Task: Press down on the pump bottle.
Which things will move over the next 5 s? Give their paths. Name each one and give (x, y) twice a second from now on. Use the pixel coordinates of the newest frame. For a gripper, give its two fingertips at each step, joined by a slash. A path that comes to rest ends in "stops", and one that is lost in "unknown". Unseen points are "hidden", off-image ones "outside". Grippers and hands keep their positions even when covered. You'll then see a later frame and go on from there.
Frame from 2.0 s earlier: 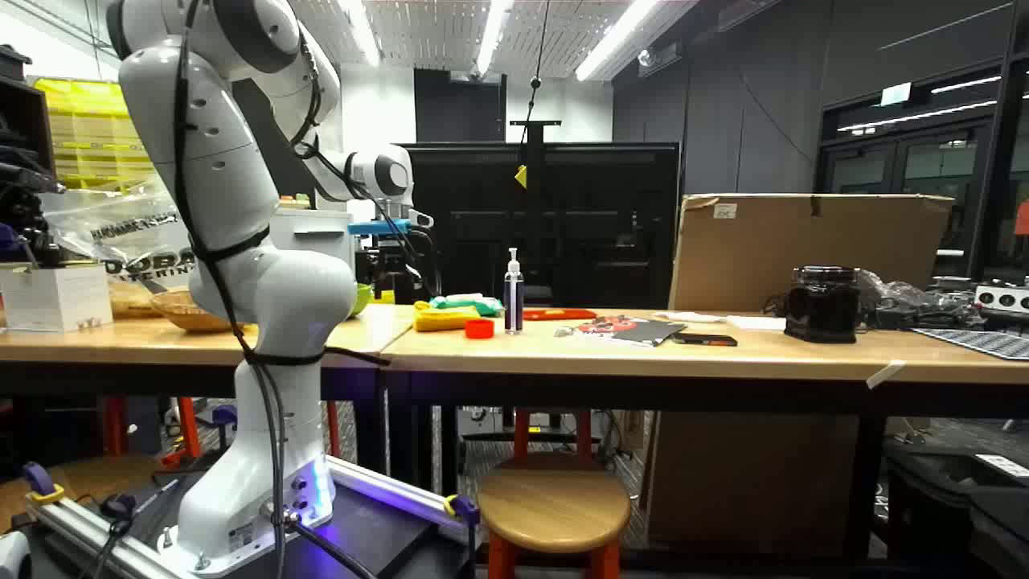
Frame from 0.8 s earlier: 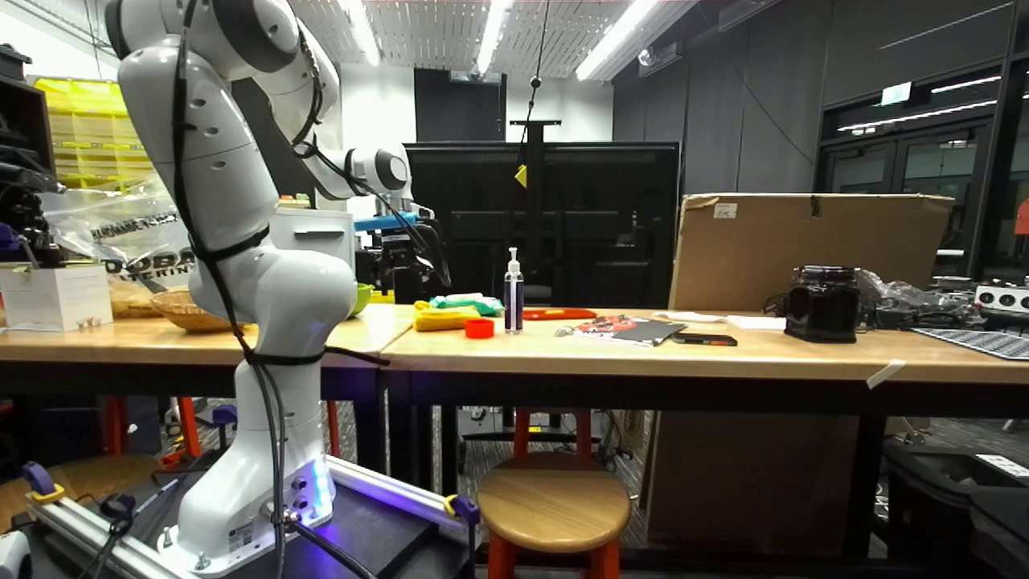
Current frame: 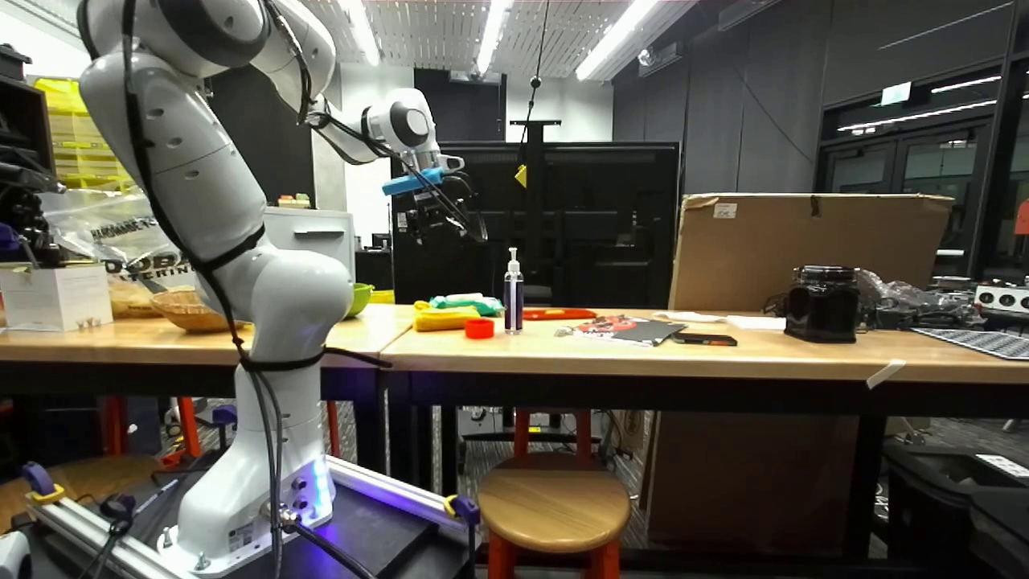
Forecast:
gripper: (462, 246)/(429, 252) (487, 233)/(456, 239) (498, 230)/(468, 236) (498, 229)/(476, 234) (494, 228)/(490, 229) (494, 232)/(494, 232) (492, 228)/(492, 228) (496, 240)/(496, 240) (501, 239)/(501, 239) stops

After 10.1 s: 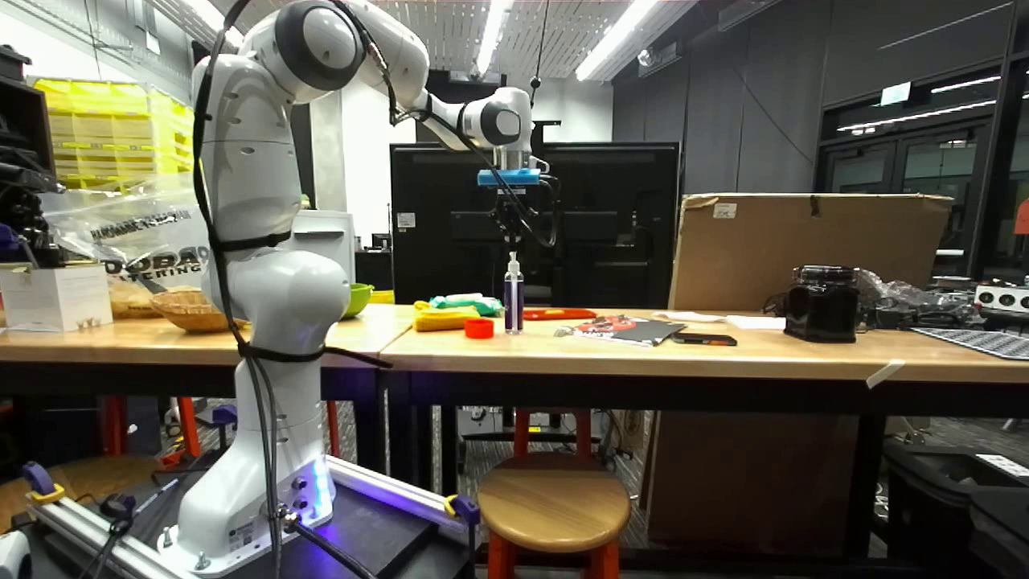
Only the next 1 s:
gripper: (513, 251)/(512, 251) (517, 250)/(500, 249) (521, 246)/(488, 245)

